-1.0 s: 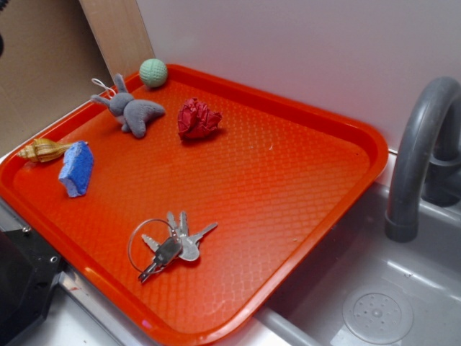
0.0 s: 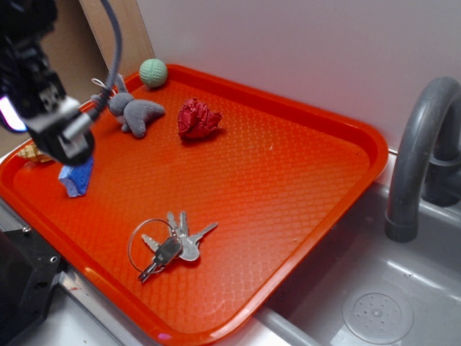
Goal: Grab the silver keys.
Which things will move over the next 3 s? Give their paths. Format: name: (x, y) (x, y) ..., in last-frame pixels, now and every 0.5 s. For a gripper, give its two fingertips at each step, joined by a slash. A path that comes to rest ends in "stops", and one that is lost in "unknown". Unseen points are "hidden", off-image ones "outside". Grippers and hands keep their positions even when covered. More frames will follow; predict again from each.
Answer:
silver keys on a ring: (171, 245) (171, 245) (171, 245) (171, 245) (171, 245) (171, 245) (143, 229)
black robot gripper: (17, 130)/(76, 160) (61, 161)/(113, 190) (105, 191)/(150, 220) (116, 204)/(159, 235) (140, 231)/(181, 270) (148, 264)/(162, 279) (133, 228)/(140, 235)

